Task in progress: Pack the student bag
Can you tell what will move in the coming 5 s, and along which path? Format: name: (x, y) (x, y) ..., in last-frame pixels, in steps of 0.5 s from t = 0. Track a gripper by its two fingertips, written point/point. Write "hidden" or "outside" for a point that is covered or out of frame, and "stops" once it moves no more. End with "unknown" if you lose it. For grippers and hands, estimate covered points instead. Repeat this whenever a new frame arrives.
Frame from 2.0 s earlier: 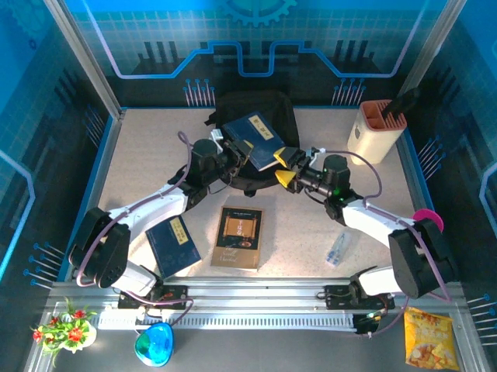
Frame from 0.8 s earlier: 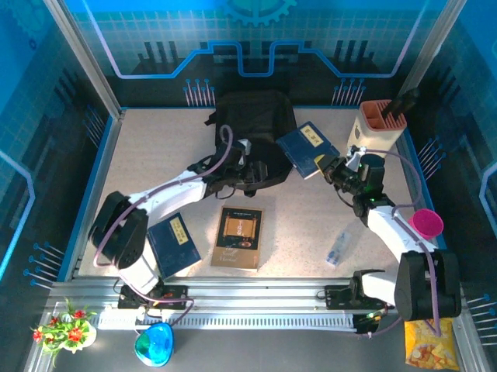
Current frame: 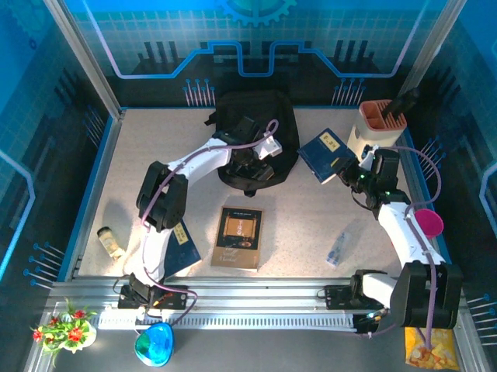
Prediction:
dark blue book with yellow label: (327, 156) (328, 157) (328, 157) (328, 157) (322, 161) (312, 168) (302, 175) (293, 164) (284, 150) hidden hidden
black backpack: (256, 139) (256, 139) (256, 139) (256, 139) (258, 142) (262, 145) (266, 149) (275, 153) (287, 157) (273, 152) (272, 155)
robot's left gripper: (264, 166)/(270, 174) (268, 172)/(272, 179) (270, 169)/(274, 176) (272, 169)/(276, 175) (266, 174)/(270, 181) (271, 169)/(271, 170) (280, 138)/(280, 139) (303, 136)/(303, 136) (304, 129)/(305, 130) (304, 133)/(304, 133) (300, 134)/(300, 134)
robot's right gripper: (333, 164)/(335, 165) (334, 165)/(336, 166) (334, 165)/(336, 166) (334, 164)/(336, 166) (334, 164)/(336, 166) (335, 168)/(336, 169) (315, 180)/(317, 181) (306, 173)/(307, 175) (301, 158)/(302, 160) (291, 146)/(294, 154) (290, 159)/(294, 167)

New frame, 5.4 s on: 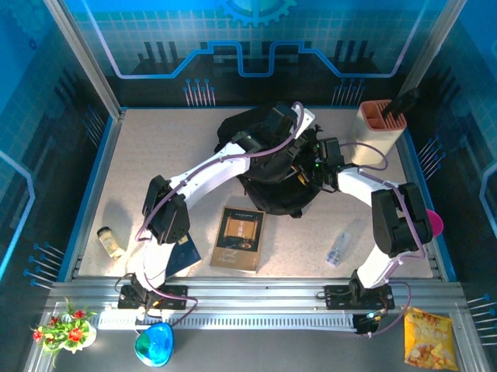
brown and black book: (238, 239) (238, 239) (238, 239) (238, 239) (238, 239) (234, 234) (229, 228) (227, 225) (227, 225) (228, 223) (229, 220)
robot's left gripper: (301, 136)/(301, 136) (301, 137)/(301, 137) (298, 137)/(298, 137) (293, 145)/(302, 151) (228, 178)/(252, 177) (203, 211)/(227, 205) (193, 218)/(217, 208) (192, 220)/(208, 209) (203, 227)/(215, 218) (205, 227)/(216, 219) (216, 214)/(223, 208)
robot's right gripper: (293, 166)/(299, 176) (287, 169)/(293, 177) (285, 163)/(289, 171) (326, 161)/(337, 175) (295, 183)/(314, 188) (248, 214)/(264, 211) (229, 217)/(242, 213) (225, 201)/(236, 198) (235, 212)/(244, 210) (234, 212)/(244, 210) (237, 207)/(247, 205)

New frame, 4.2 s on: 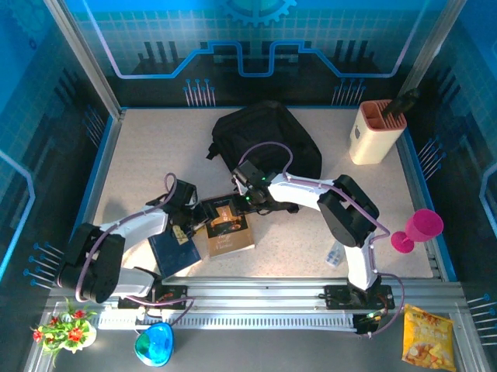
brown and black book: (227, 225) (228, 222) (230, 219) (227, 210) (222, 175) (238, 148) (245, 141) (245, 138) (263, 137) (311, 141) (346, 157)
robot's left gripper: (204, 228)/(217, 218) (209, 224)/(217, 217) (219, 216)/(225, 210) (213, 210)/(216, 208) (207, 175)/(209, 173) (229, 147)/(230, 145) (235, 144)/(236, 142) (235, 140)/(235, 138) (232, 148)/(236, 141) (261, 158)/(277, 154) (304, 175)/(318, 178)
robot's right gripper: (235, 213)/(245, 210) (236, 209)/(246, 207) (236, 206)/(245, 205) (236, 204)/(249, 203) (264, 173)/(278, 183) (265, 156)/(269, 175) (261, 151)/(262, 170) (263, 151)/(262, 161) (271, 152)/(271, 155) (328, 153)/(329, 155) (357, 169)/(359, 171)

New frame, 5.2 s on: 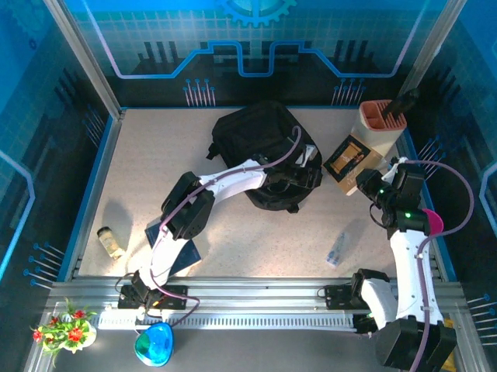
brown and black book: (353, 164) (356, 168) (356, 168) (356, 168) (356, 168) (356, 168) (342, 167) (320, 164) (298, 164) (306, 156) (285, 153)
robot's left gripper: (307, 178)/(319, 181) (311, 180)/(315, 182) (312, 177)/(314, 178) (308, 181)/(315, 184) (310, 182)/(311, 182) (307, 176)/(308, 176) (299, 147)/(299, 147) (297, 133)/(298, 133) stops
robot's right gripper: (360, 173)/(363, 176) (363, 177)/(365, 179) (363, 177)/(366, 179) (363, 177)/(366, 179) (363, 177)/(366, 179) (364, 176)/(366, 179) (362, 173)/(364, 175) (329, 177)/(330, 179) (310, 172)/(311, 174) (315, 160)/(316, 163) (297, 159)/(298, 161)

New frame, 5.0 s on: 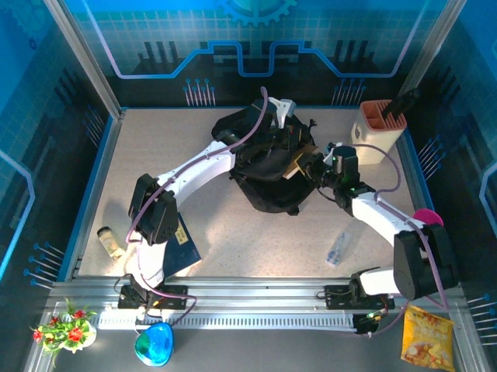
dark blue book with yellow label: (172, 246) (172, 246) (172, 246) (172, 246) (173, 245) (176, 244) (180, 242) (199, 229) (213, 220) stops
robot's left gripper: (299, 133)/(299, 133) (299, 133)/(299, 133) (295, 131)/(295, 131) (291, 135)/(291, 135) (263, 163)/(280, 163) (186, 211)/(212, 201) (184, 238)/(207, 228) (221, 215)/(241, 204) (186, 207)/(210, 194) (185, 228)/(203, 216) (192, 228)/(206, 218)
robot's right gripper: (297, 159)/(298, 162) (284, 158)/(285, 160) (274, 159)/(279, 167) (289, 156)/(296, 167) (322, 166)/(339, 178) (293, 164)/(316, 171) (285, 164)/(308, 170) (285, 165)/(307, 170) (248, 179)/(271, 177) (223, 207)/(237, 202) (226, 212)/(234, 210)

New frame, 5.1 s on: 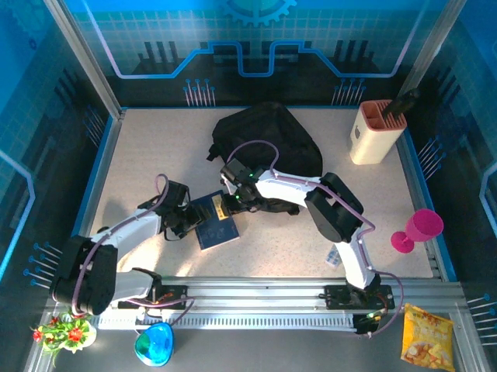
dark blue book with yellow label: (213, 220) (214, 217) (216, 215) (216, 209) (210, 192) (219, 159) (239, 144) (245, 142) (247, 143) (292, 148) (347, 154)
robot's left gripper: (193, 228)/(206, 219) (197, 225)/(207, 218) (201, 221)/(208, 215) (207, 219)/(213, 213) (203, 206)/(204, 205) (213, 166)/(213, 165) (234, 152)/(235, 150) (240, 149)/(240, 148) (239, 150)/(240, 147) (247, 160)/(259, 153) (294, 176)/(308, 175)
robot's right gripper: (227, 213)/(235, 211) (228, 214)/(233, 212) (231, 211)/(236, 210) (231, 210)/(235, 210) (231, 194)/(242, 193) (262, 163)/(273, 171) (268, 157)/(272, 172) (255, 154)/(257, 166) (254, 154)/(254, 155) (300, 150)/(300, 151) (347, 165)/(349, 167)

